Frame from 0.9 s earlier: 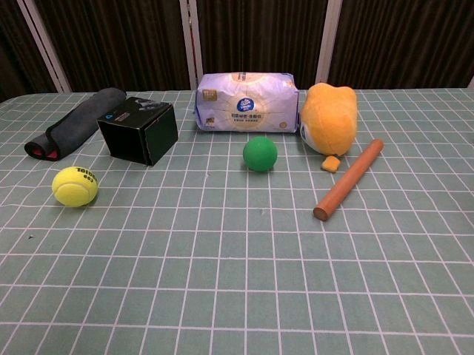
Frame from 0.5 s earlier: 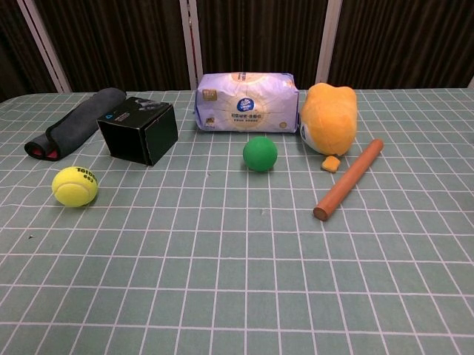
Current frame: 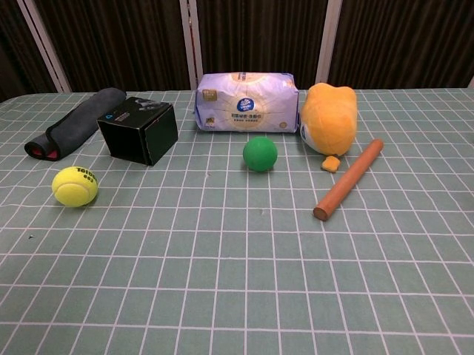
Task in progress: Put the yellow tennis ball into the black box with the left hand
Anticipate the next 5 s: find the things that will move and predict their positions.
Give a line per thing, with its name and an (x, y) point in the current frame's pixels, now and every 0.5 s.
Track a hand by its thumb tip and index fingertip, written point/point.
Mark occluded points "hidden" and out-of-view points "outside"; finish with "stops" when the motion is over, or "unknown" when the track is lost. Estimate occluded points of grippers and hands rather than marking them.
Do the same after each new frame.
yellow tennis ball: (75, 186) (75, 186) (75, 186) (82, 181) (97, 171) (106, 161) (114, 151) (126, 141) (137, 133) stops
left robot hand: outside outside (53, 231)/(56, 228) (64, 227)/(71, 223) (82, 213)/(90, 208) (96, 209)/(106, 198) (106, 202)/(119, 187) (115, 193)/(133, 173) (116, 187)/(140, 153) (63, 200)/(106, 138) outside

